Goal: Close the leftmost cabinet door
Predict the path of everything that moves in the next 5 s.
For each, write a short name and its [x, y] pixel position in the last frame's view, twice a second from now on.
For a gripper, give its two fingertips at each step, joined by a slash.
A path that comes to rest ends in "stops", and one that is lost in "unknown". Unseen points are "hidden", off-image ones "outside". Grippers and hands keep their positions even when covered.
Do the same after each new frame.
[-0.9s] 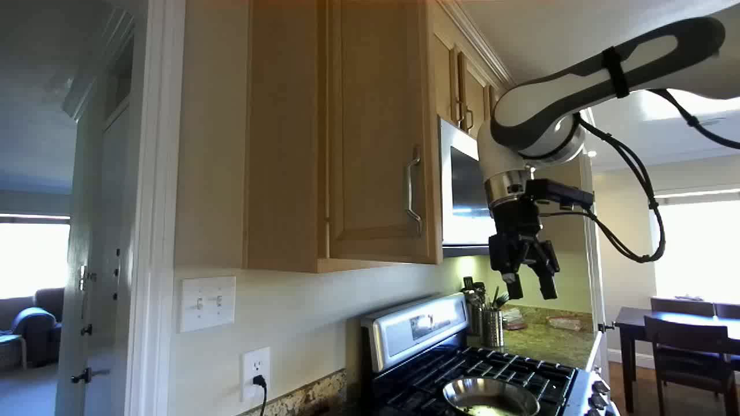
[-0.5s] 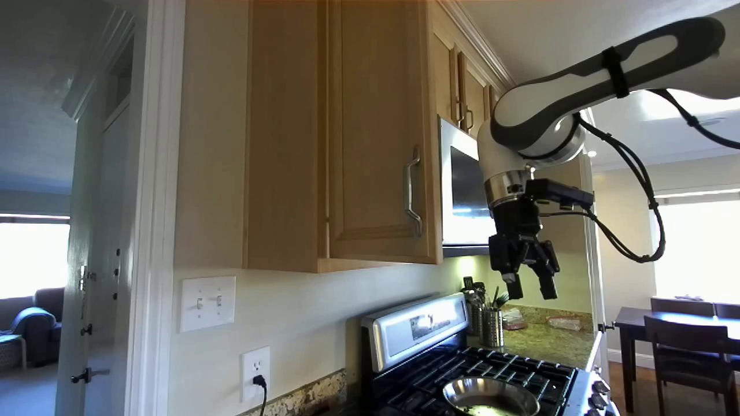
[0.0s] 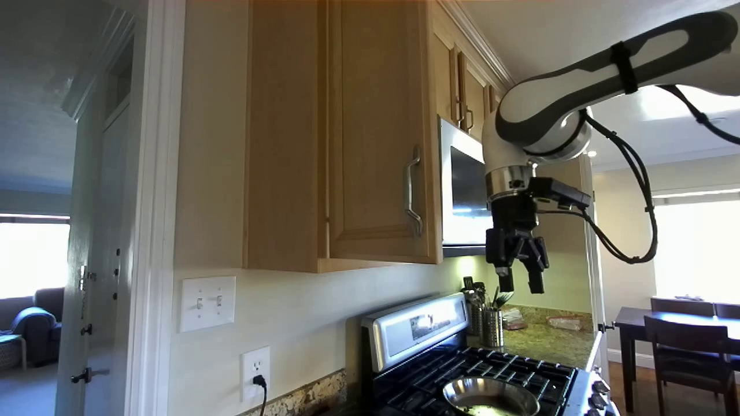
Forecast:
wooden cabinet door: [383, 129] [383, 129] [383, 129] [383, 129] [383, 129] [383, 129] [383, 129] [383, 129] [385, 129] [396, 129] [402, 129]
gripper: [537, 294]/[509, 293] [534, 282]/[514, 280] [530, 281]/[524, 283] [516, 259]/[516, 261] [496, 243]/[498, 237] [485, 235]/[489, 226] [456, 230]/[455, 224] [444, 238]/[441, 235] [433, 227]/[425, 224] [454, 226]/[445, 228] [499, 220]/[483, 224]

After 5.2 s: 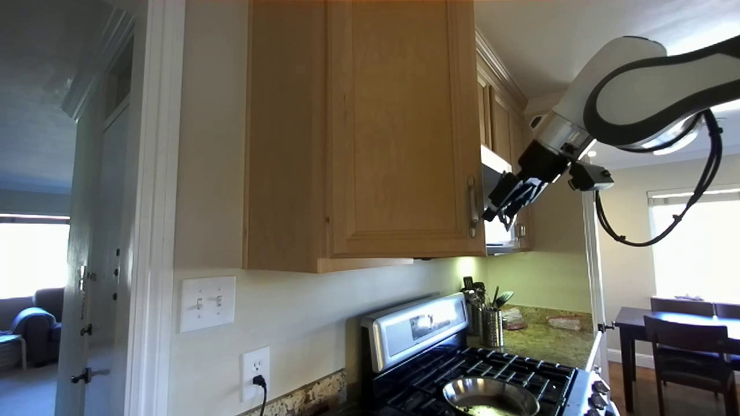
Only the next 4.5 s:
wooden cabinet door: [405, 129] [405, 129] [405, 129] [405, 129] [401, 129] [395, 129] [390, 128] [387, 128] stops
gripper: [507, 215]/[487, 219] [534, 230]/[519, 246] [531, 235]/[527, 245] [484, 218]/[482, 219] [453, 213]/[452, 214] [442, 212]/[441, 212] [428, 222]/[428, 223] [416, 245]/[413, 246] [471, 256]/[457, 261] [507, 255]/[488, 263]

